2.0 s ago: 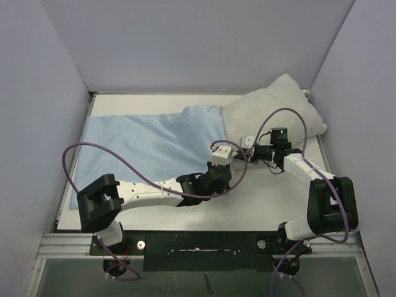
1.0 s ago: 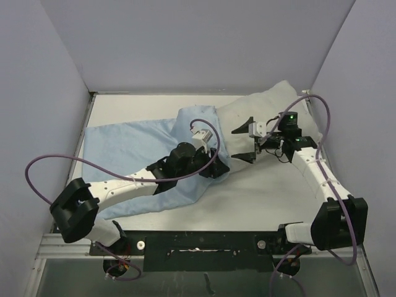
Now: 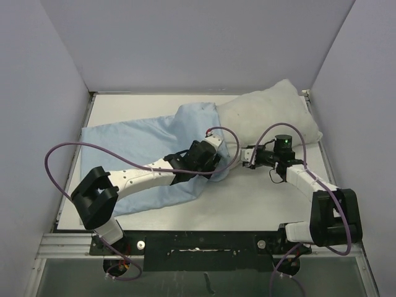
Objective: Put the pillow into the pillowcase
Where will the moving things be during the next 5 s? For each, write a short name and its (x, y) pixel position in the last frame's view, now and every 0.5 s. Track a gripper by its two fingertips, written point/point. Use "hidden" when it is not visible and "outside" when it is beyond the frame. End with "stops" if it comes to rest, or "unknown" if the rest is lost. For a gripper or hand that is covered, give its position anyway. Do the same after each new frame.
white pillow: (255, 124) (259, 133) (264, 154) (264, 153) (264, 153) (265, 152) (262, 152) (255, 153) (256, 152) (249, 160) (243, 170)
light blue pillowcase: (151, 160) (152, 167) (155, 164) (157, 159) (156, 159) (158, 159) (160, 155) (162, 148) (162, 147) (159, 156) (154, 172)
robot's left gripper: (198, 160)/(210, 168) (203, 152)/(208, 156) (190, 135)/(206, 145) (202, 154)/(218, 163) (203, 149)/(206, 151) (231, 146)/(232, 147) (210, 155)/(222, 158) (197, 158)/(216, 175) (199, 160)/(214, 170) (219, 146)/(221, 147) (215, 119)/(220, 120)
robot's right gripper: (241, 155)/(242, 149) (233, 142)/(233, 141) (225, 148)/(225, 147) (224, 145)/(225, 144) (224, 146)/(224, 145) (225, 143)/(226, 142) (230, 146)/(233, 137) (245, 173)/(245, 147) (246, 172)/(247, 159) (240, 144)/(241, 142) (242, 135)/(244, 134)

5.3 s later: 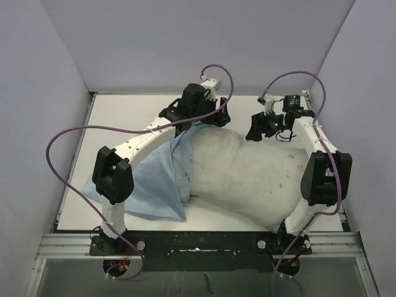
white pillow: (243, 173) (243, 172) (243, 171) (244, 171) (251, 164) (248, 166) (247, 166) (247, 166) (244, 168) (243, 169) (240, 166)
light blue pillowcase: (152, 178) (152, 180) (152, 181) (161, 176) (182, 157) (177, 154) (177, 153) (176, 147) (173, 146) (171, 144) (170, 148)
robot's left gripper: (215, 115)/(230, 120) (189, 118)/(204, 124) (187, 132)/(199, 137) (208, 130)/(209, 131) (235, 141)/(245, 144) (173, 122)/(195, 129) (176, 145)/(187, 148) (160, 130)/(162, 130) (139, 126)/(161, 126) (190, 179)/(207, 187) (197, 179)/(198, 179)
robot's right gripper: (247, 138)/(257, 132) (235, 140)/(243, 120) (227, 152)/(234, 136) (223, 148)/(223, 148) (238, 138)/(239, 136) (239, 145)/(245, 133) (239, 147)/(245, 134) (239, 148)/(244, 135) (239, 160)/(243, 138) (237, 171)/(237, 147) (237, 176)/(234, 151)

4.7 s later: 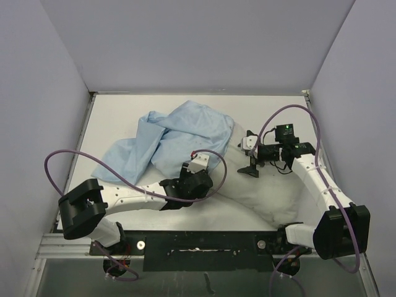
white pillow: (243, 169) (238, 163) (234, 157) (229, 152) (226, 155) (226, 158) (225, 164) (229, 156) (240, 120) (234, 128) (231, 143)
light blue pillowcase: (171, 144) (169, 152) (166, 160) (164, 168) (166, 170) (166, 173) (165, 177) (169, 163) (179, 118) (177, 122) (174, 130)
robot's left gripper: (190, 177)/(198, 180) (207, 175)/(208, 176) (224, 163)/(225, 163) (227, 155)/(228, 156) (200, 162)/(211, 167) (193, 133)/(204, 135) (200, 128)/(214, 130) (211, 124)/(213, 124) (244, 102)/(245, 103) (213, 170)/(214, 170) (213, 169)/(214, 169)
robot's right gripper: (237, 171)/(238, 147) (231, 181)/(228, 157) (228, 130)/(229, 129) (216, 154)/(218, 151) (243, 145)/(247, 119) (230, 139)/(231, 131) (228, 144)/(228, 143) (229, 142)/(230, 141) (240, 112)/(240, 111) (241, 177)/(239, 167) (243, 155)/(245, 129)

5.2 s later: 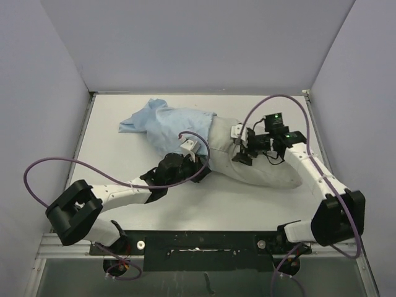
white pillow: (230, 147) (228, 149) (226, 150) (226, 153) (229, 156) (225, 153) (222, 155) (222, 156) (225, 158) (229, 161) (233, 164)
light blue pillowcase: (173, 131) (167, 139) (163, 142) (166, 145) (171, 160) (169, 163) (170, 165) (170, 167) (174, 160) (179, 151) (184, 141)
robot's left gripper: (211, 169)/(212, 169) (181, 157)/(188, 161) (189, 165)/(202, 170) (199, 166)/(200, 167) (229, 161)/(230, 162) (201, 176)/(210, 182) (182, 136)/(198, 137) (185, 127)/(204, 127) (201, 128)/(203, 128) (243, 108)/(244, 109) (222, 158)/(223, 159)
robot's right gripper: (232, 159)/(233, 142) (224, 167)/(224, 165) (223, 168)/(223, 166) (223, 168)/(223, 166) (226, 163)/(226, 159) (244, 169)/(245, 148) (234, 154)/(234, 133) (230, 156)/(229, 154) (229, 157)/(229, 155) (235, 151)/(235, 149) (245, 153)/(245, 140)

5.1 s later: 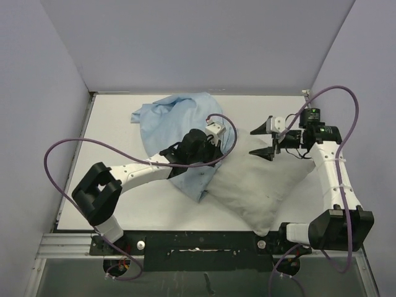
white pillow: (234, 164) (233, 160) (240, 137) (224, 148) (224, 148) (224, 148) (228, 144) (227, 153) (222, 160) (223, 148) (219, 155)
light blue pillowcase: (184, 140) (184, 139) (187, 130) (179, 135) (178, 137) (178, 137) (179, 133) (181, 139) (180, 142) (183, 133) (182, 129)
robot's left gripper: (223, 156)/(224, 157) (222, 153)/(223, 153) (236, 100)/(237, 101) (206, 170)/(212, 175) (199, 137)/(212, 145) (215, 147)/(220, 151) (237, 134)/(238, 134) (222, 165)/(223, 166) (221, 164)/(222, 164) (241, 112)/(242, 112) (224, 145)/(235, 152)
robot's right gripper: (249, 152)/(250, 134) (247, 155)/(251, 148) (243, 106)/(244, 104) (227, 163)/(227, 161) (226, 164)/(225, 162) (228, 163)/(227, 161) (227, 147)/(227, 145) (240, 170)/(239, 153) (253, 164)/(255, 148) (239, 117)/(240, 115) (243, 152)/(248, 142)

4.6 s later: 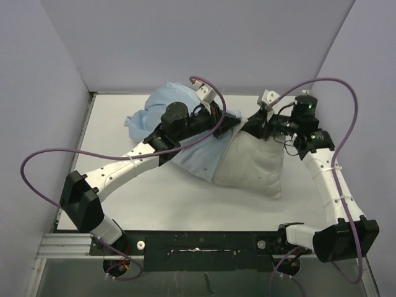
white pillow: (224, 144) (218, 158) (216, 162) (214, 161) (212, 156) (212, 156) (210, 146) (193, 156) stops
light blue pillowcase: (184, 130) (181, 129) (181, 129) (182, 128) (181, 126) (181, 126) (174, 125) (152, 151) (150, 153) stops
robot's left gripper: (240, 120)/(241, 121) (218, 145)/(230, 153) (172, 178)/(189, 185) (170, 188)/(182, 190) (176, 177)/(187, 182) (182, 175)/(185, 176) (196, 173)/(197, 174) (196, 185)/(205, 192) (182, 167)/(196, 176) (194, 131)/(211, 136) (196, 130)/(212, 135)
robot's right gripper: (238, 126)/(239, 124) (247, 149)/(256, 137) (240, 173)/(239, 147) (224, 191)/(218, 179) (220, 179)/(219, 177) (220, 179)/(220, 176) (215, 155)/(215, 153) (226, 179)/(223, 161) (237, 174)/(238, 151) (242, 164)/(248, 146) (243, 151)/(250, 136)

